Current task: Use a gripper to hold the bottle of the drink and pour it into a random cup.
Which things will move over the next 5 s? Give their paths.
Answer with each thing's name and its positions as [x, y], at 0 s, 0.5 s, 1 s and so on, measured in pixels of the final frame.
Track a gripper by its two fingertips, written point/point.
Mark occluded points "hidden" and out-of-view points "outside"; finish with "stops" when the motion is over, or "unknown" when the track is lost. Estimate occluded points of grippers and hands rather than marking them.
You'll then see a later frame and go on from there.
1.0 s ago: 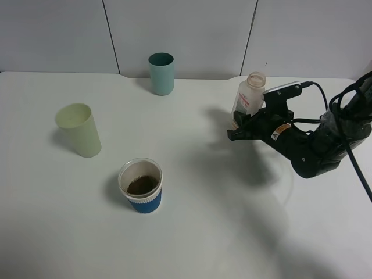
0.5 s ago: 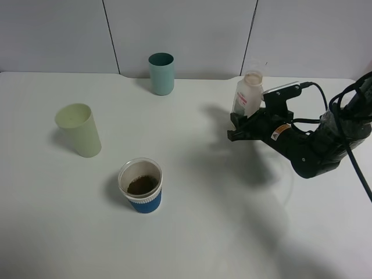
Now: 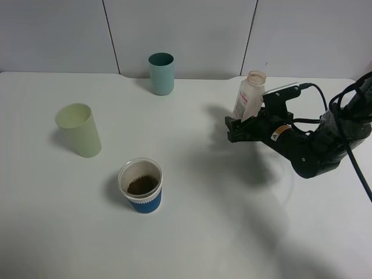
black robot gripper: [227, 119]/[262, 110] [228, 107]/[263, 99] [234, 83]/[269, 74] outside outside outside outside outside outside outside outside

